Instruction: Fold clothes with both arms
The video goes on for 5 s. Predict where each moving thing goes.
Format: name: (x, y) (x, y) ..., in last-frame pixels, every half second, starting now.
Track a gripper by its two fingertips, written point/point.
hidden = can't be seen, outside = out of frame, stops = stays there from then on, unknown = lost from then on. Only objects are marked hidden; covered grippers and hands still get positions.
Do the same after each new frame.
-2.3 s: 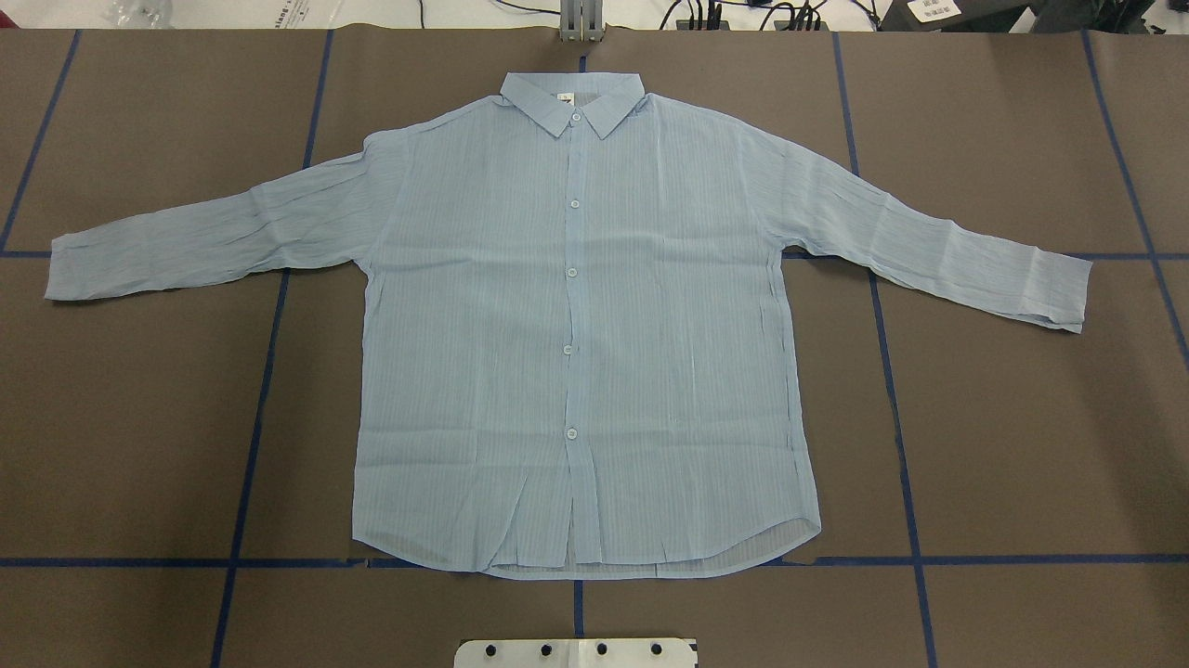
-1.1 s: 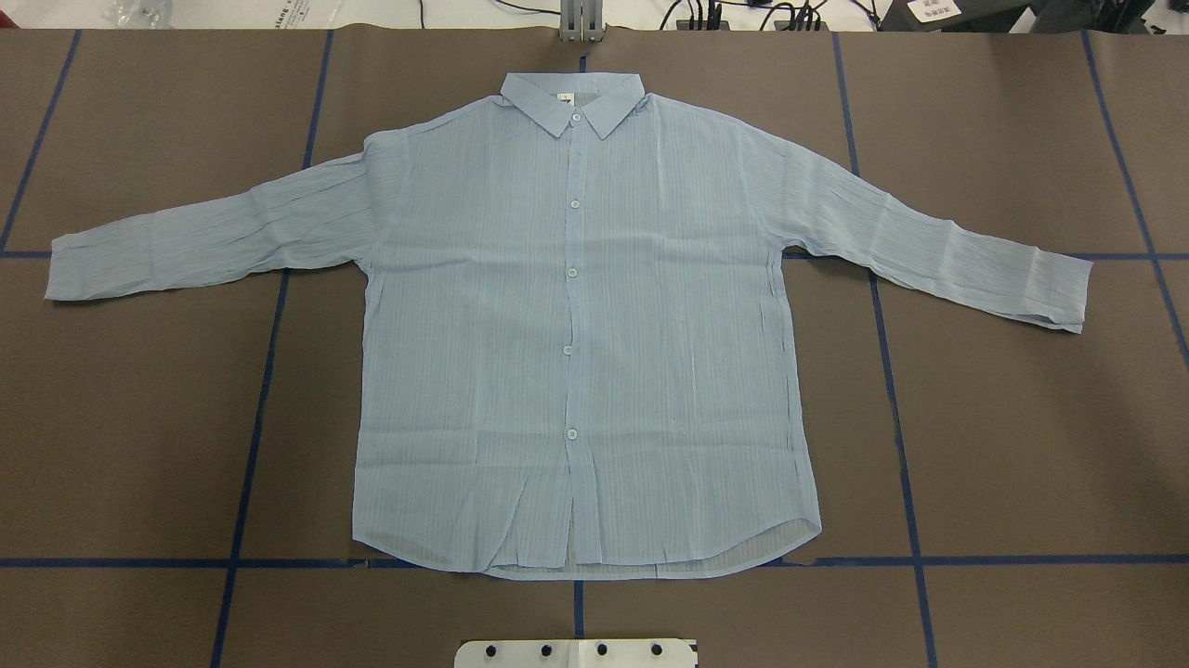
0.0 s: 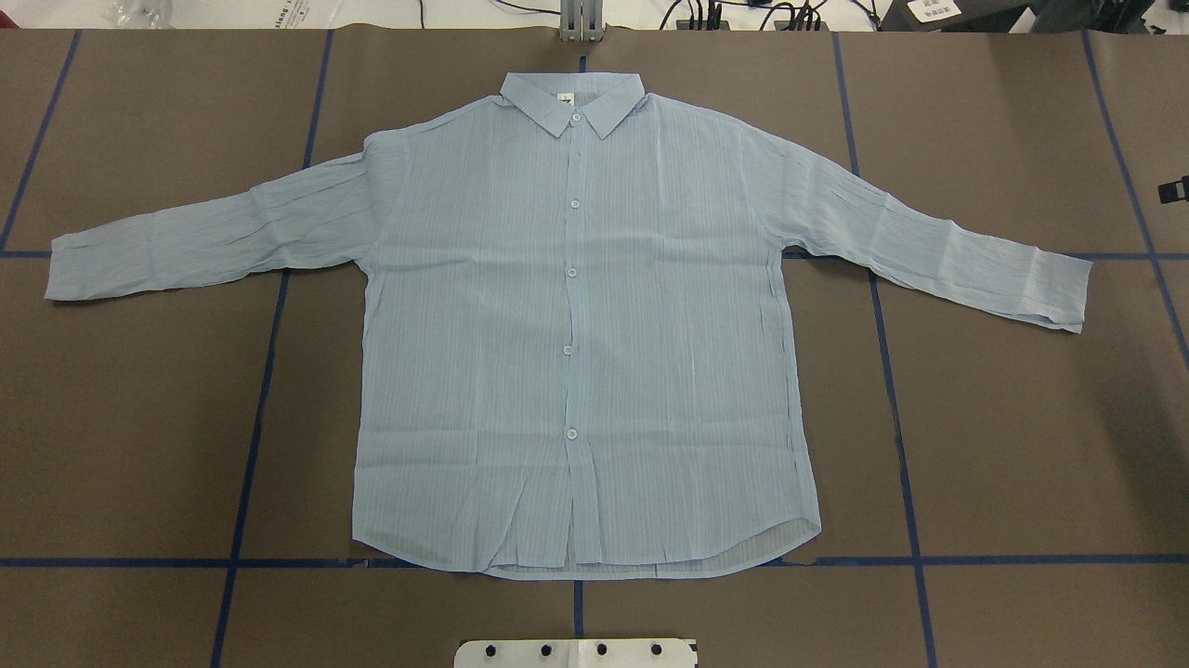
robot's right gripper: (1159, 196)/outside (1086, 237)/(1144, 225) (1066, 258)/(1114, 249) (1067, 267)/(1108, 260) (1060, 266)/(1099, 259) (1063, 266)/(1085, 262) (1067, 256)/(1068, 256) (1024, 201)/(1024, 201) (893, 134)/(893, 134) (697, 115)/(697, 115) (563, 112)/(563, 112)

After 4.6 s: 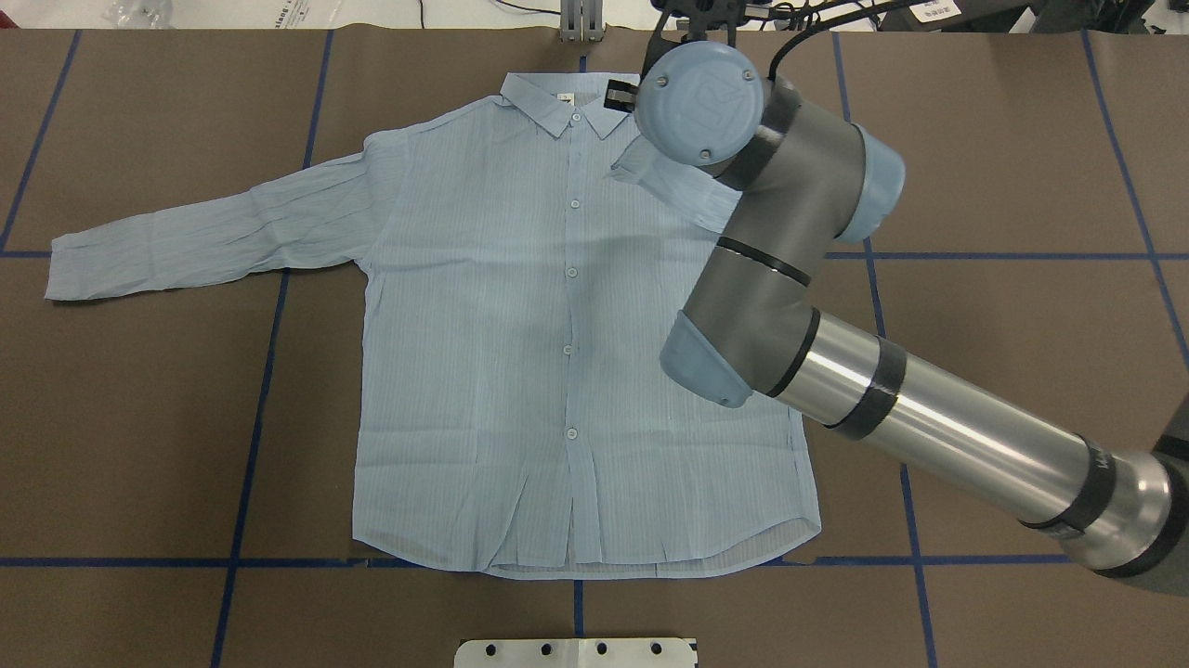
robot's left gripper: outside outside outside outside outside outside outside outside outside outside/(18, 224) outside/(36, 255)
robot's right gripper: (659, 108)/(659, 108) (541, 127)/(542, 127) (500, 187)/(501, 187) (476, 189)/(477, 189) (438, 156)/(442, 157) (368, 100)/(434, 123) (441, 56)/(516, 78) outside/(709, 4) outside (1111, 39)/(1180, 19) (1145, 58)/outside

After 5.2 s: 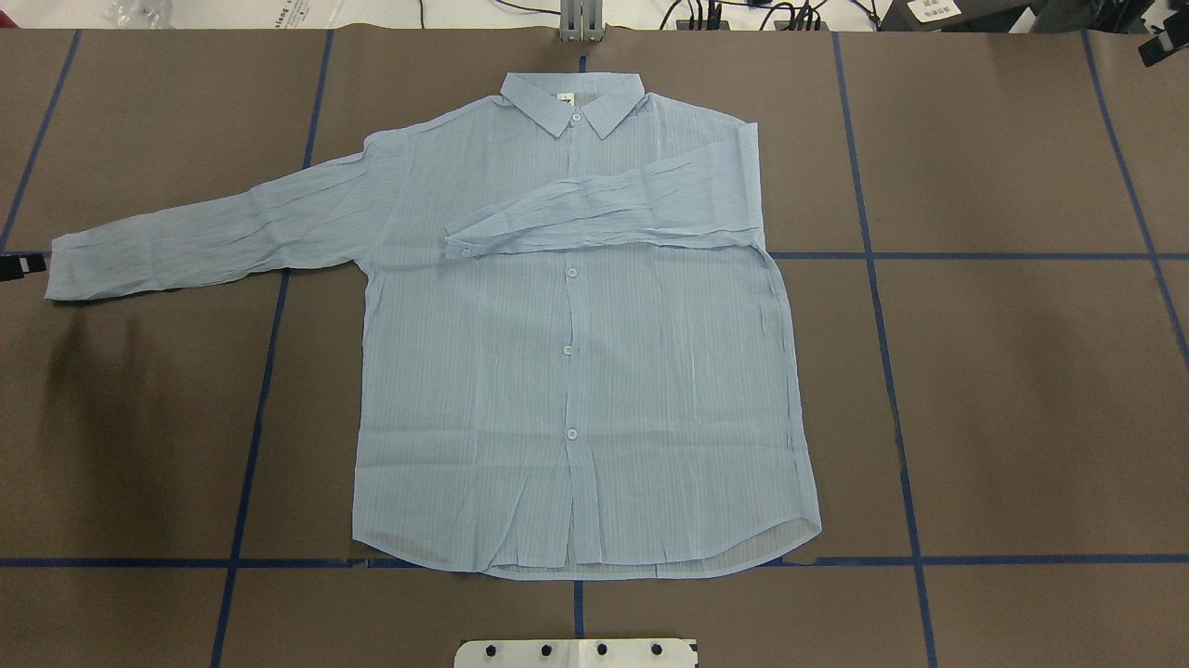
light blue shirt: (548, 327) (548, 327) (548, 327) (548, 327) (548, 327) (548, 327) (554, 327) (559, 327) (567, 329) (576, 332) (581, 337)
robot's left gripper: (3, 263)/(43, 262) (27, 276)/(61, 274) (38, 283)/(69, 281) (41, 290)/(73, 289) (47, 297)/(78, 296) (65, 298)/(69, 298) (78, 289)/(78, 289) (142, 208)/(142, 208) (255, 122)/(255, 122) (425, 102)/(425, 102) (545, 122)/(545, 122)

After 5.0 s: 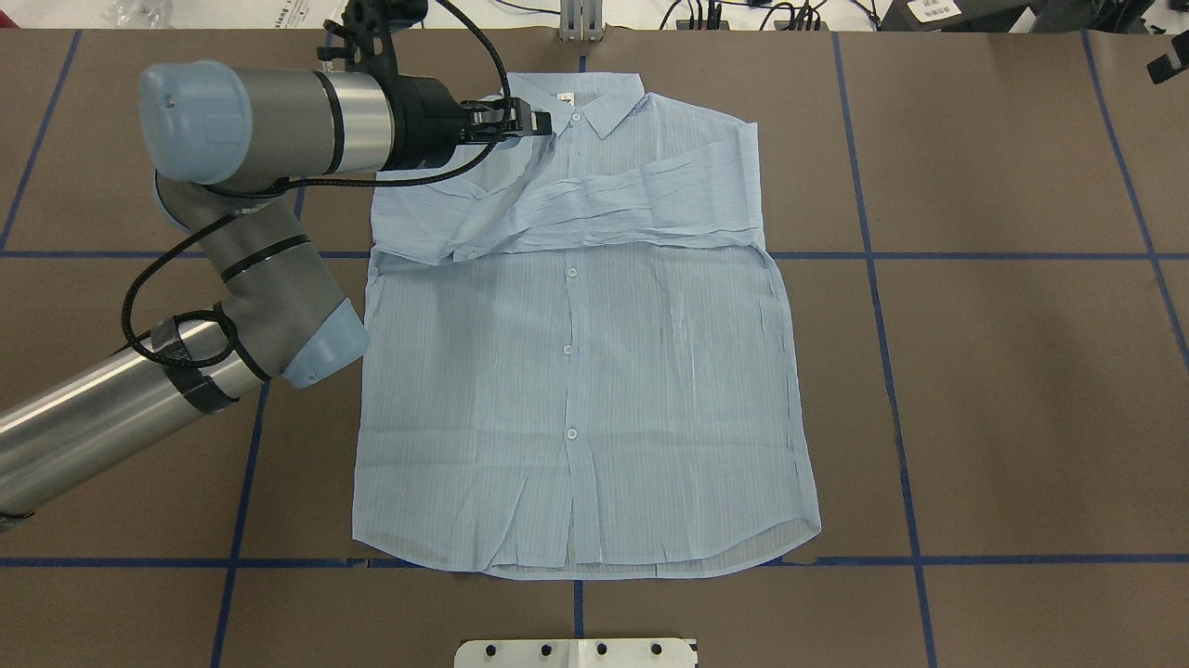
robot's left gripper: (550, 123)/(550, 123) (595, 153)/(595, 153) (638, 222)/(638, 222) (681, 264)/(717, 269) (615, 259)/(682, 274) (492, 276)/(558, 298) (348, 333)/(414, 354) (317, 435)/(386, 440) (323, 513)/(389, 511) (344, 521)/(372, 520) (345, 524)/(373, 523)
robot's right gripper: (1154, 75)/outside (1154, 75)/outside (1154, 75)/outside (1153, 74)/outside (1124, 82)/outside (1004, 185)/(1083, 186) (940, 318)/(1013, 325) (881, 395)/(957, 403) (867, 414)/(944, 421) stops

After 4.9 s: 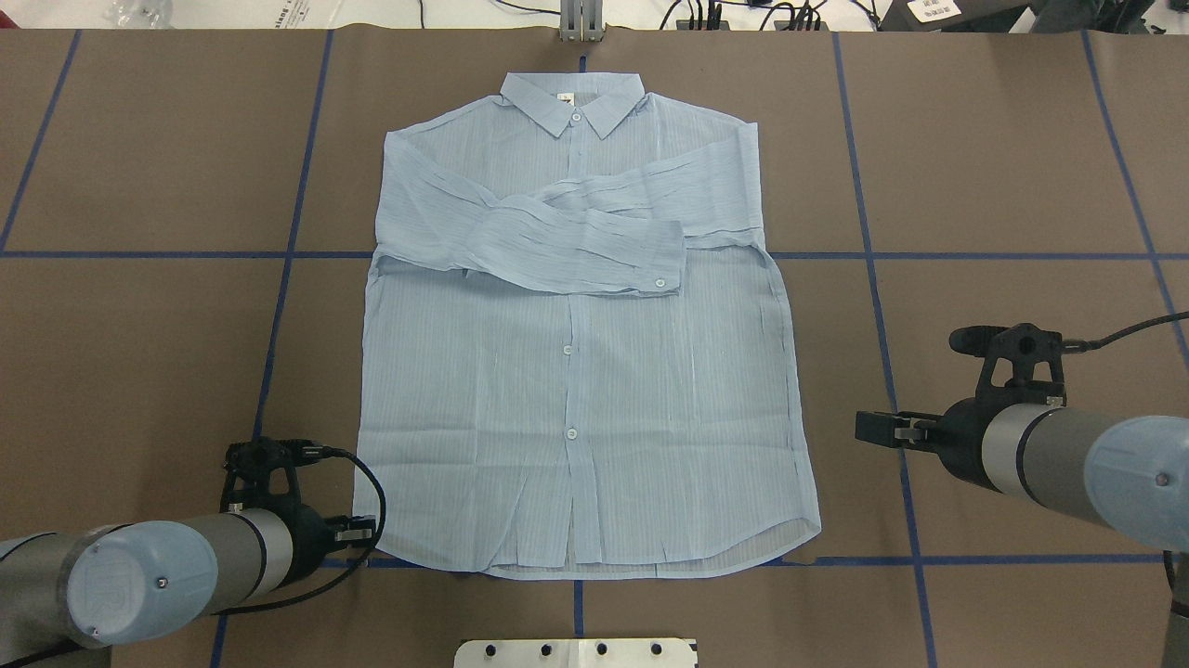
robot's left gripper: (344, 523)/(371, 522) (359, 528)/(383, 528) (364, 532)/(382, 531) (381, 531)/(382, 531) (390, 529)/(390, 529) (393, 526)/(393, 526) stops
robot's right gripper: (862, 420)/(938, 426) (861, 422)/(938, 427) (861, 422)/(937, 427) (840, 422)/(916, 430) (825, 445)/(887, 456) (796, 463)/(836, 473) (785, 480)/(824, 489) (790, 492)/(827, 500) (795, 497)/(823, 503) (795, 503)/(822, 508) (802, 509)/(812, 511)

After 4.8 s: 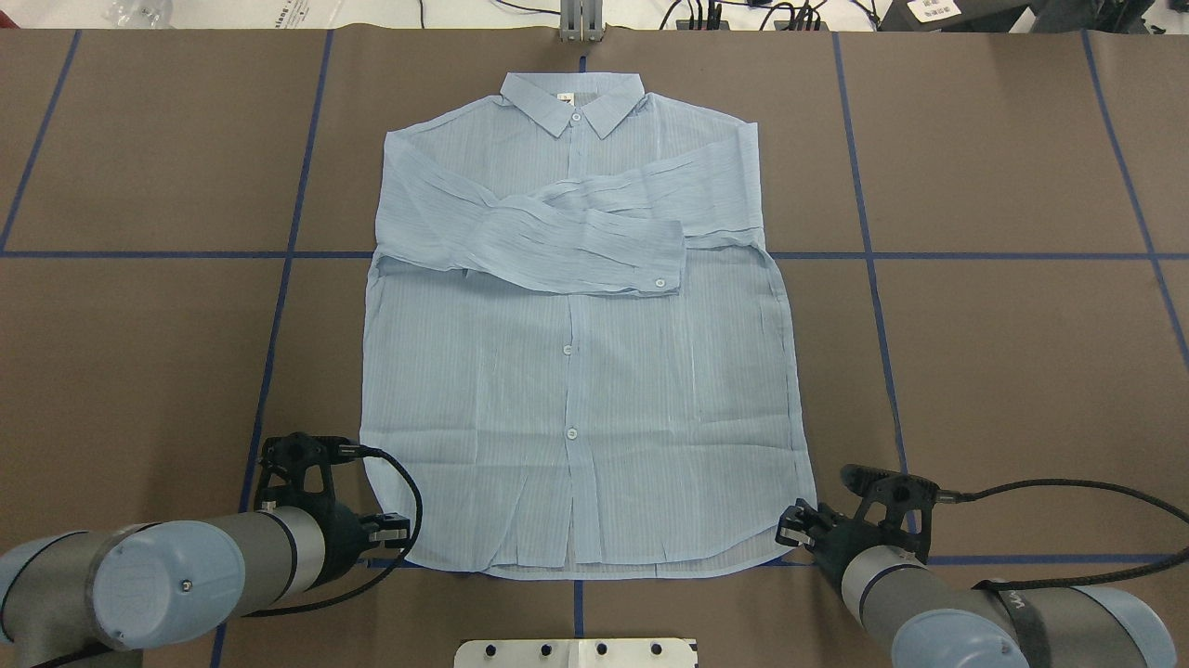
light blue shirt: (582, 338) (589, 362) (597, 386) (598, 392) (595, 383) (584, 311) (586, 301) stops
robot's left gripper: (394, 519)/(394, 519) (395, 517)/(396, 517) (396, 519)/(397, 519) (316, 577)/(317, 577) (373, 437)/(374, 437) (359, 235)/(360, 235) (402, 175)/(402, 175) (408, 172)/(409, 172) (387, 186)/(387, 186) (386, 186)/(389, 187) (357, 198)/(411, 213)
robot's right gripper: (797, 506)/(818, 509) (807, 511)/(808, 511) (845, 525)/(845, 525) (896, 552)/(897, 552) (850, 458)/(850, 458) (797, 285)/(797, 285) (768, 198)/(768, 198) (785, 183)/(785, 184) (792, 185)/(793, 185) (779, 178)/(784, 179) (747, 157)/(803, 166)

